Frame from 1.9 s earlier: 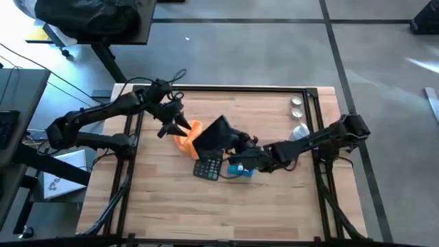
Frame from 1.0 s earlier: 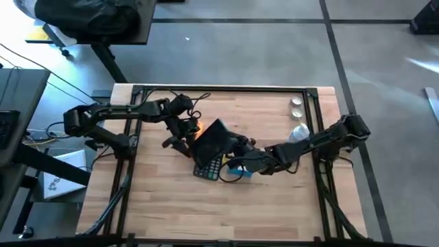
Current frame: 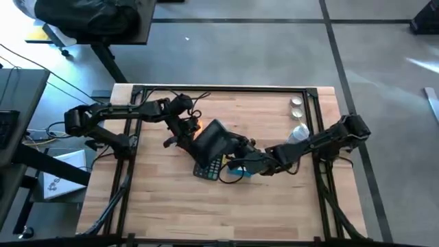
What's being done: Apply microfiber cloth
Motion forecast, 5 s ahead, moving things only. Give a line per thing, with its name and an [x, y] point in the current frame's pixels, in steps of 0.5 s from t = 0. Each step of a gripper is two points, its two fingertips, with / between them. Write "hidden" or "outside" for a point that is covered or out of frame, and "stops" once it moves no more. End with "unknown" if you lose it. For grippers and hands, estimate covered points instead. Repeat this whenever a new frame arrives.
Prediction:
black smartphone: [212, 143] [199, 120] [185, 90] [184, 76] [194, 79] [192, 89] [193, 97] [192, 92] [196, 99] [191, 100] [186, 99]
orange microfiber cloth: [190, 139] [190, 139] [190, 139] [190, 139] [190, 139] [191, 134] [195, 117] [195, 114] [190, 108] [184, 121] [184, 123]
left gripper: [199, 157]/[200, 155] [188, 130]/[189, 128] [182, 102]/[181, 100] [182, 90]/[181, 89] [189, 93]/[188, 92] [191, 104]/[190, 102] [192, 112]/[192, 111] [195, 112]/[194, 110] [197, 119]/[196, 118] [191, 119]/[191, 118] [187, 118]/[186, 117]
right gripper: [219, 138]/[222, 132] [241, 122]/[239, 116] [222, 130]/[221, 119] [196, 140]/[199, 129] [192, 142]/[195, 132] [196, 134]/[197, 131] [202, 105]/[203, 102] [196, 98]/[196, 95] [190, 89]/[190, 86] [185, 107]/[185, 104] [185, 111]/[185, 108]

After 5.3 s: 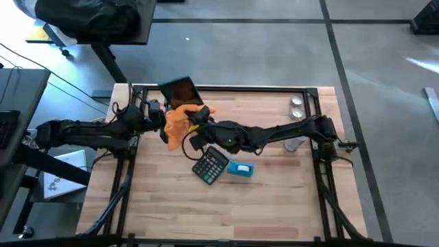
black smartphone: [182, 98] [185, 102] [172, 103] [159, 107] [172, 122] [172, 126] [144, 108] [163, 97] [182, 105] [190, 115] [181, 130]
orange microfiber cloth: [184, 125] [182, 102] [176, 128] [180, 128] [174, 113] [174, 108] [180, 116] [185, 117] [215, 116] [230, 118] [224, 124]
left gripper: [184, 117]/[183, 116] [189, 120]/[188, 119] [175, 121]/[174, 120] [166, 125]/[165, 123] [180, 139]/[180, 137] [182, 140]/[182, 138] [164, 123]/[164, 121] [171, 112]/[170, 110] [186, 120]/[185, 118] [189, 129]/[189, 128] [176, 142]/[177, 140]
right gripper: [185, 114]/[185, 111] [182, 85]/[183, 82] [180, 117]/[180, 115] [178, 123]/[179, 121] [177, 99]/[178, 97] [180, 103]/[180, 100] [180, 114]/[181, 111] [188, 111]/[189, 108] [213, 115]/[214, 112] [226, 119]/[226, 116] [221, 123]/[222, 120]

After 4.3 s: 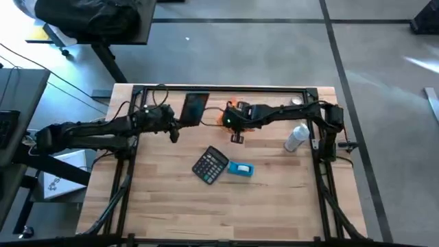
black smartphone: [193, 109] [185, 124] [176, 139] [167, 154] [169, 156] [172, 158] [174, 159] [161, 161] [149, 163] stops
orange microfiber cloth: [233, 116] [227, 122] [221, 127] [215, 133] [214, 133] [214, 133] [215, 133] [224, 133] [229, 133] stops
left gripper: [195, 124]/[194, 123] [182, 137]/[182, 135] [168, 150]/[169, 148] [155, 163]/[157, 161] [162, 161]/[164, 158] [170, 160]/[171, 156] [176, 164]/[178, 158] [170, 167]/[172, 160] [187, 156]/[186, 150] [188, 150]/[188, 145] [184, 149]/[184, 145]
right gripper: [228, 117]/[228, 115] [223, 121]/[224, 118] [218, 125]/[219, 122] [213, 129]/[214, 126] [212, 131]/[212, 128] [210, 133]/[211, 130] [210, 134]/[211, 132] [214, 139]/[218, 131] [225, 140]/[229, 127] [247, 148]/[248, 134] [266, 158]/[265, 145]

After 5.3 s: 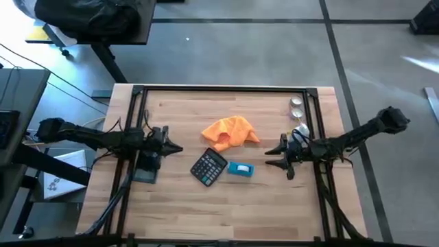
left gripper: [183, 150]/[183, 148] [182, 137]/[182, 136] [180, 130]/[180, 129] stops
right gripper: [265, 163]/[264, 154] [264, 152]/[264, 150] [267, 146]/[267, 144] [273, 142]/[273, 140] [275, 142]/[275, 140] stops

